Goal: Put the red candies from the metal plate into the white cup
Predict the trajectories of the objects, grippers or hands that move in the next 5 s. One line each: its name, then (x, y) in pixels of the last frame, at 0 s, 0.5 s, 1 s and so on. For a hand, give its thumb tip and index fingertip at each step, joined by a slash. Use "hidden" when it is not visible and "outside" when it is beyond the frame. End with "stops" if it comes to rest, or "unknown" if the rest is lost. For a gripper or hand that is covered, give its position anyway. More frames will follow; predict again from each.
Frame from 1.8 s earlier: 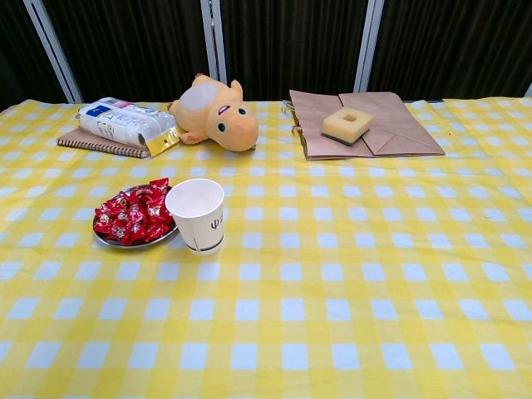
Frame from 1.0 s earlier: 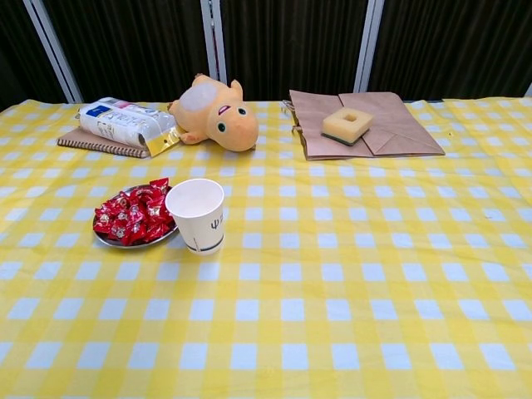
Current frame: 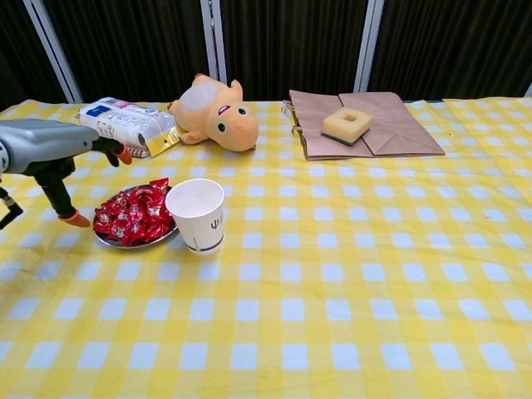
red candy: (136, 214) (136, 214) (136, 214) (134, 215) (129, 213) (125, 202) (125, 183) (150, 158) (186, 169) (203, 192) hidden
red candy: (116, 206) (116, 206) (117, 206) (116, 209) (110, 208) (104, 196) (102, 175) (125, 147) (161, 157) (179, 180) hidden
red candy: (141, 197) (141, 197) (144, 199) (146, 203) (143, 206) (140, 201) (141, 206) (141, 211) stops
robot hand: (87, 224)/(129, 162) (106, 236)/(143, 181) (119, 240)/(151, 190) (125, 234)/(149, 198) (124, 222)/(136, 205) (120, 207)/(127, 196) (120, 186)/(126, 176) (144, 160)/(151, 150) (180, 170)/(187, 160) (197, 195)/(203, 185) (192, 202)/(204, 182)

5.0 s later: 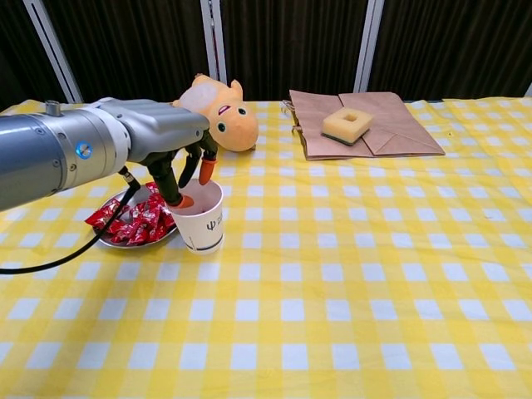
red candy: (125, 233) (125, 233) (125, 233) (125, 233) (126, 229) (128, 223) (128, 223) (129, 216) (125, 219) stops
red candy: (139, 234) (139, 234) (139, 234) (139, 235) (140, 232) (140, 226) stops
robot hand: (192, 202)/(204, 182) (172, 173)/(205, 117) (135, 208)/(174, 150) (121, 238)/(162, 179) (131, 244)/(168, 192) (129, 235)/(160, 191) (130, 236)/(156, 196) (136, 224)/(147, 208) (130, 208)/(139, 199) (130, 198)/(137, 190) (129, 194)/(136, 183)

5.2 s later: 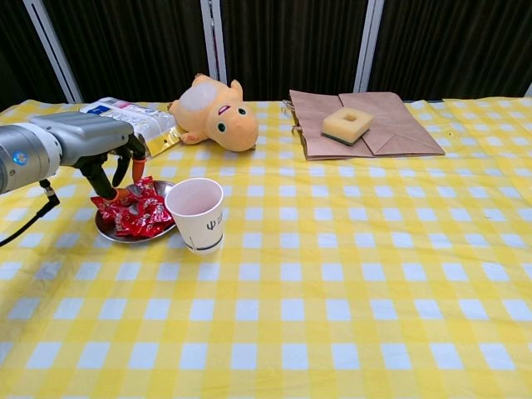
red candy: (125, 221) (125, 221) (126, 211) (128, 184) (157, 156) (185, 181) hidden hidden hidden hidden hidden
red candy: (144, 209) (144, 209) (142, 211) (139, 216) (137, 218) (137, 218) (137, 218) (137, 218) (137, 218) (138, 215) (129, 195)
red candy: (141, 225) (141, 225) (143, 227) (149, 228) stops
red candy: (115, 216) (115, 216) (116, 213) (119, 213) (121, 214) (121, 214) (121, 214) (121, 214) (121, 214) (119, 217) (122, 226)
red candy: (158, 226) (158, 226) (159, 225) (163, 223) (165, 222) (165, 222) (165, 222) (165, 222) (165, 222) (166, 224) (173, 235)
robot hand: (127, 193)/(136, 181) (112, 222)/(130, 194) (123, 222)/(133, 207) (127, 195)/(135, 183) (155, 162)/(163, 150) (184, 188)/(191, 176) (162, 177)/(186, 140) (144, 209)/(172, 168) (136, 228)/(165, 185) (138, 232)/(158, 202) (133, 208)/(143, 197)

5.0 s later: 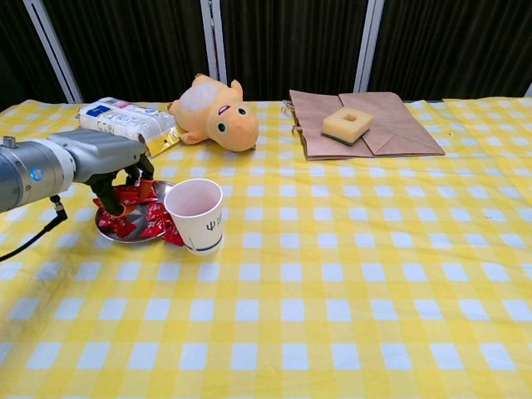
red candy: (129, 195) (137, 158) (173, 161) (185, 187) (186, 209) stops
red candy: (158, 212) (159, 209) (159, 209) (159, 209) (159, 209) (159, 209) (157, 210) (153, 207) (149, 205) (159, 190) (189, 171)
red candy: (153, 229) (147, 231) (144, 231) (144, 231) (144, 231) (144, 231) (146, 230) (145, 226) (141, 216) (146, 195) (171, 172)
robot hand: (133, 208)/(143, 197) (145, 172)/(155, 163) (182, 175)/(191, 165) (192, 188)/(211, 165) (166, 188)/(190, 158) (131, 212)/(158, 177) (138, 232)/(162, 198) (137, 233)/(157, 201) (133, 225)/(149, 202) (144, 202)/(157, 188) (172, 180)/(185, 165)

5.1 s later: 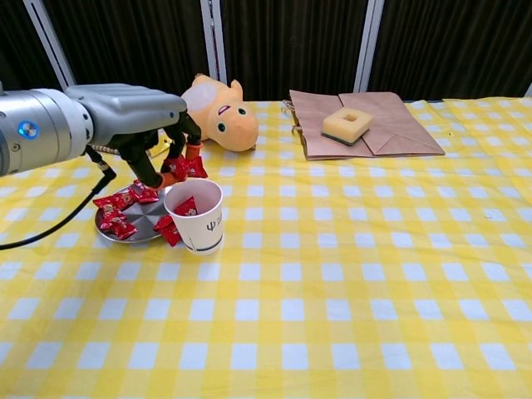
red candy: (194, 167) (209, 201) stops
red candy: (176, 168) (196, 214) (196, 214) (196, 214) (196, 214) (196, 214) (196, 214) (196, 214) (196, 214) (196, 214) hidden
red candy: (124, 229) (124, 229) (124, 229) (124, 229) (124, 229) (128, 229) (133, 223) (139, 202) (164, 168) (196, 186) (193, 200)
robot hand: (178, 175)/(190, 160) (182, 200)/(201, 180) (169, 182)/(191, 154) (132, 204)/(154, 179) (111, 222)/(130, 199) (114, 231)/(130, 210) (123, 230)/(134, 216) (131, 206)/(140, 195) (155, 172)/(165, 161) (188, 187)/(202, 169) (187, 181)/(222, 134)

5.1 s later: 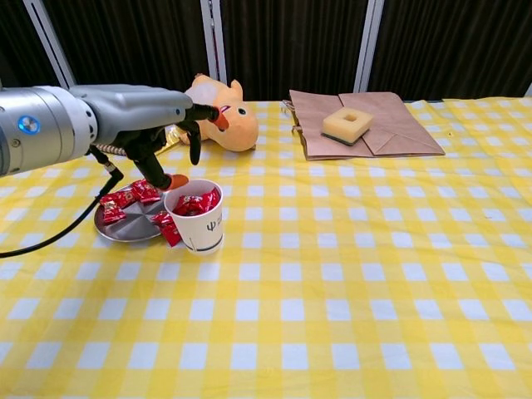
red candy: (162, 219) (162, 219) (162, 219) (162, 219) (152, 219) (139, 219) stops
robot hand: (186, 180)/(226, 127) (148, 142)/(191, 127) (121, 184)/(161, 182) (134, 210)/(170, 206) (130, 216)/(163, 215) (123, 225)/(160, 196) (132, 227)/(169, 184) (151, 227)/(185, 182) (167, 234)/(197, 193) (173, 229)/(192, 203) (175, 226)/(190, 205)

